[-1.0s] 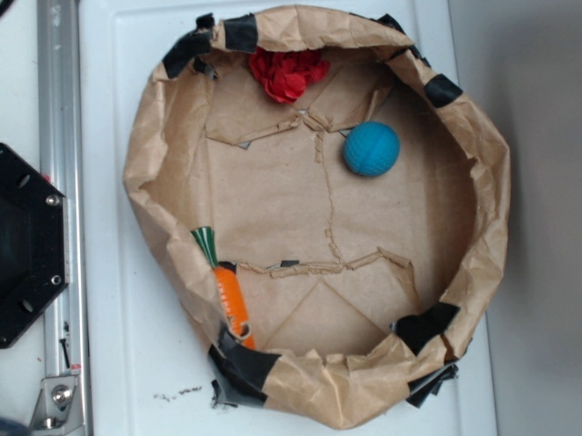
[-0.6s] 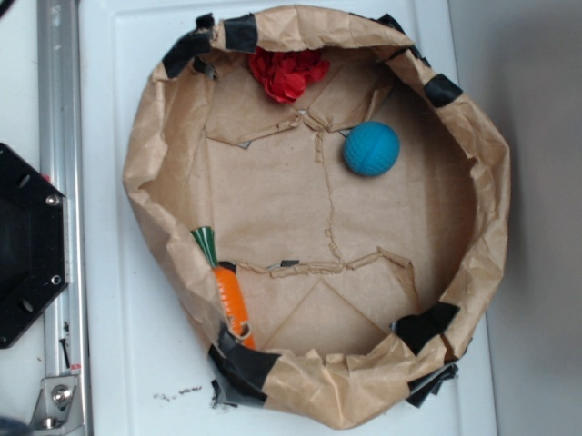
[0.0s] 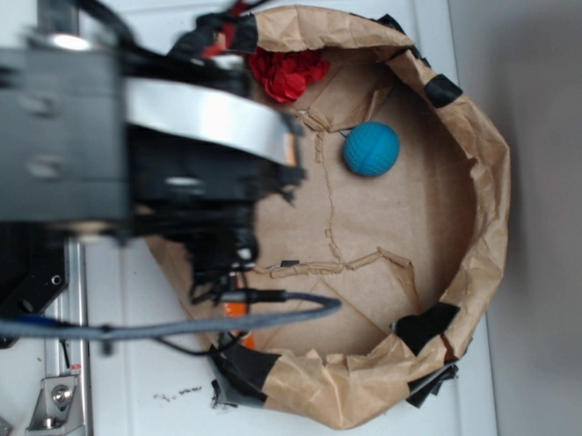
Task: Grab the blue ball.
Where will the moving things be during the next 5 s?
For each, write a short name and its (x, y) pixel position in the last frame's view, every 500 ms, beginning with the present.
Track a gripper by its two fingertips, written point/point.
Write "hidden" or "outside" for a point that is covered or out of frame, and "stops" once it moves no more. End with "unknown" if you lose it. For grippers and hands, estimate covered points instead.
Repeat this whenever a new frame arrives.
blue ball: (371, 149) (371, 149) hidden hidden hidden hidden (238, 161) hidden hidden hidden (242, 125)
robot's right gripper: (228, 101)/(236, 212) (328, 125)/(313, 208) (395, 123)/(374, 200) (403, 104)/(383, 171) (363, 162)/(350, 196) (347, 216)/(333, 244) (334, 172)/(302, 241) (275, 156)/(220, 214) (246, 120)/(202, 171) (230, 120)/(210, 146) (240, 90)/(228, 107)

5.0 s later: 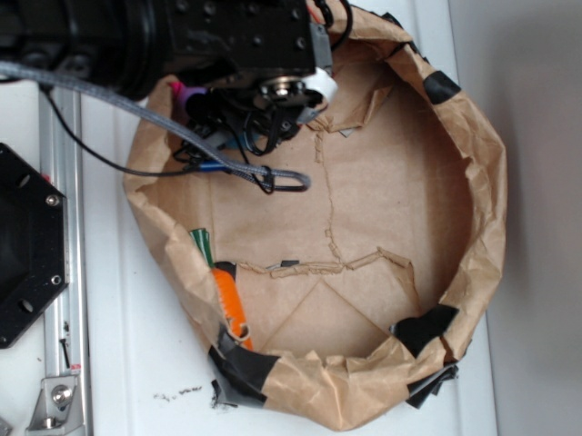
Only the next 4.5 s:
blue ball: (242, 125) (244, 127) hidden (246, 141) (246, 142) (246, 142) (247, 144) (252, 144) (271, 143) (296, 153)
robot's right gripper: (240, 90)/(228, 107) (249, 93)/(232, 121) (264, 87)/(225, 148) (273, 83)/(230, 150) (276, 90)/(234, 156) (281, 124)/(248, 174) (273, 137)/(250, 172) (270, 140)/(251, 169) (292, 130)/(273, 167) (319, 132)/(309, 179)

